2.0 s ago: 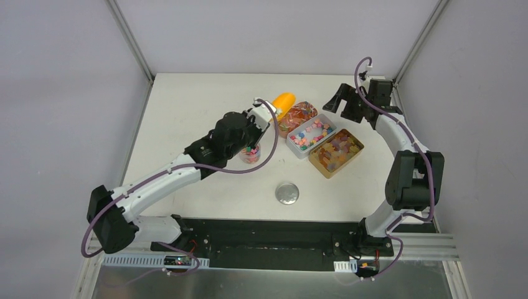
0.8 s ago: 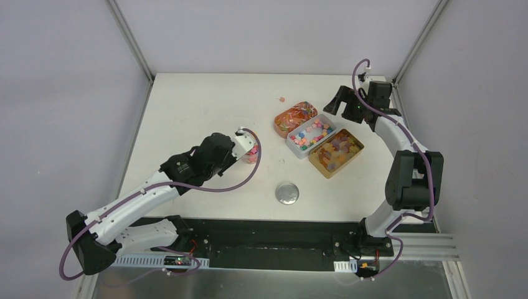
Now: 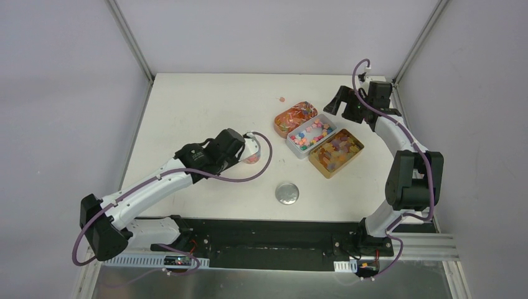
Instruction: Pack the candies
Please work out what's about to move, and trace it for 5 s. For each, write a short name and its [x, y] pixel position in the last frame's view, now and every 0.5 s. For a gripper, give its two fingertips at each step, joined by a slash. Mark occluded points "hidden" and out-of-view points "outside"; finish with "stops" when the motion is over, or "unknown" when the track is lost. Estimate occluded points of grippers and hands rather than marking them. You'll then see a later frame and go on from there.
round silver jar lid: [287, 192] [287, 192] [287, 192] [287, 192] [287, 192] [287, 192] [287, 192] [287, 192] [287, 192] [284, 190] [278, 184]
robot's left gripper: [218, 154]/[220, 159] [218, 152]/[220, 157] [217, 146]/[219, 151] [201, 117]/[206, 120] [173, 124]/[179, 122] [171, 137]/[175, 134] [175, 145]/[179, 141] [167, 132]/[185, 118] [178, 139]/[200, 132] stops
robot's right gripper: [325, 109]/[342, 115] [326, 110]/[343, 116] [327, 110]/[344, 116] [321, 111]/[338, 118] [302, 114]/[321, 117] [283, 127]/[304, 125] [278, 148]/[300, 143] [279, 166]/[294, 162] [273, 187]/[280, 185] [272, 195]/[277, 193] [274, 192]/[274, 192]

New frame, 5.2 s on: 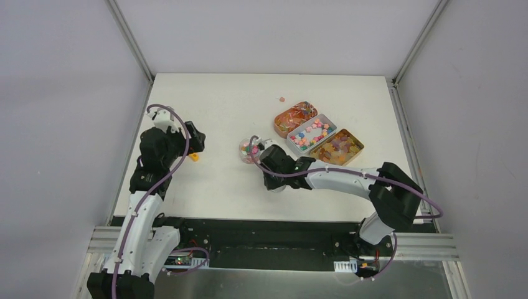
round silver jar lid: [276, 182] [263, 148] [257, 143] [257, 139] [257, 137] [256, 138] [254, 136] [250, 130] [248, 125] [250, 131] [249, 143]
robot's left gripper: [181, 136]/[203, 134] [199, 122]/[220, 135] [234, 123]/[248, 149] [246, 121]/[257, 149] [251, 124]/[260, 152] [252, 124]/[260, 151] [252, 126]/[260, 150] [246, 120]/[257, 140] [240, 116]/[255, 130] [243, 128]/[258, 138] [241, 136]/[257, 146]
robot's right gripper: [266, 183]/[266, 183] [258, 144]/[258, 144] [258, 138]/[258, 138] [260, 133]/[260, 133] [260, 130]/[260, 130] [260, 132]/[260, 132] [260, 132]/[259, 134] [276, 124]/[279, 132] [312, 115]/[334, 119] [317, 123]/[340, 127] [320, 122]/[343, 126]

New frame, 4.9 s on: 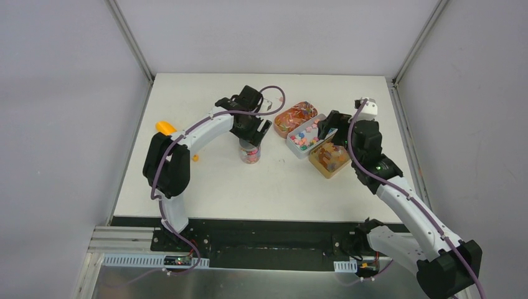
robot's left gripper: [242, 136]/[258, 145] [241, 138]/[257, 147] [242, 141]/[258, 151] [241, 142]/[260, 153] [243, 132]/[263, 143] [207, 119]/[227, 119] [224, 133]/[235, 132] [233, 144]/[242, 142] [238, 144]/[245, 143] stops
robot's right gripper: [320, 122]/[343, 126] [320, 122]/[343, 126] [319, 123]/[343, 127] [318, 124]/[342, 127] [311, 127]/[333, 129] [287, 137]/[297, 139] [262, 138]/[270, 139] [256, 145]/[262, 145] [259, 147]/[261, 147] [259, 145]/[261, 145] [253, 138]/[254, 138]

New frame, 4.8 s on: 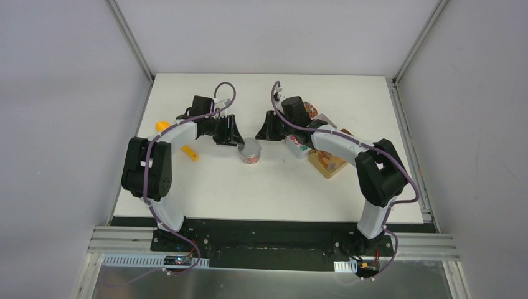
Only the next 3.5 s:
robot's left gripper: [238, 142]/[245, 141] [241, 144]/[245, 144] [236, 134]/[243, 133] [236, 140]/[241, 138] [241, 145]/[243, 144] [234, 131]/[241, 129] [205, 106]/[227, 110] [194, 120]/[218, 126]
robot's right gripper: [256, 137]/[257, 137] [254, 147]/[255, 147] [247, 144]/[263, 136] [246, 141]/[251, 137] [249, 145]/[250, 145] [250, 143]/[258, 139] [271, 130]/[293, 121] [312, 133]/[336, 131]

